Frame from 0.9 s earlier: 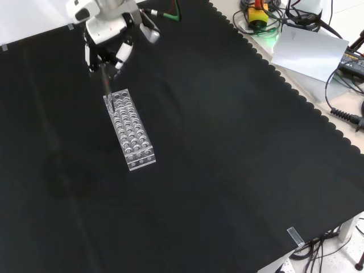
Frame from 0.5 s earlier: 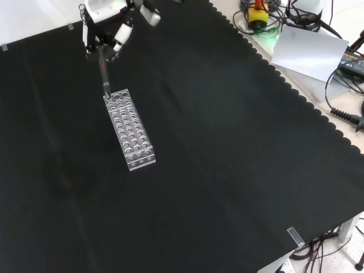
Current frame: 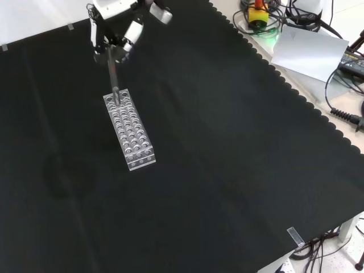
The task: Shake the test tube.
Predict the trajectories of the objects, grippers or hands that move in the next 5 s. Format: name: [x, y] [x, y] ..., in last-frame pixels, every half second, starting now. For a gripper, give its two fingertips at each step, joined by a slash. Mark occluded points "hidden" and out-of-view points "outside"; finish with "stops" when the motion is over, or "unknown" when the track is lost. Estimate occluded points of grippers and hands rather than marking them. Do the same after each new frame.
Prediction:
clear glass test tube: [114, 76] [119, 78] [113, 56] [108, 40] [106, 42] [114, 70] [113, 67] [109, 44] [110, 42] [114, 56] [118, 71]
robot gripper: [104, 59]/[117, 56] [110, 60]/[123, 58] [105, 39]/[118, 38] [101, 24]/[114, 22] [99, 24]/[112, 23] [106, 51]/[119, 50] [105, 50]/[118, 48] [102, 28]/[114, 26] [102, 26]/[115, 24] [106, 39]/[119, 38] [110, 53]/[123, 51]

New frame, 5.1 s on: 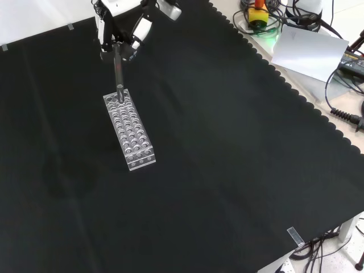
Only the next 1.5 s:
clear glass test tube: [119, 73] [115, 62] [108, 39] [105, 26]
robot gripper: [110, 56]/[124, 54] [107, 45]/[120, 43] [100, 23]/[113, 22] [98, 11]/[110, 10]

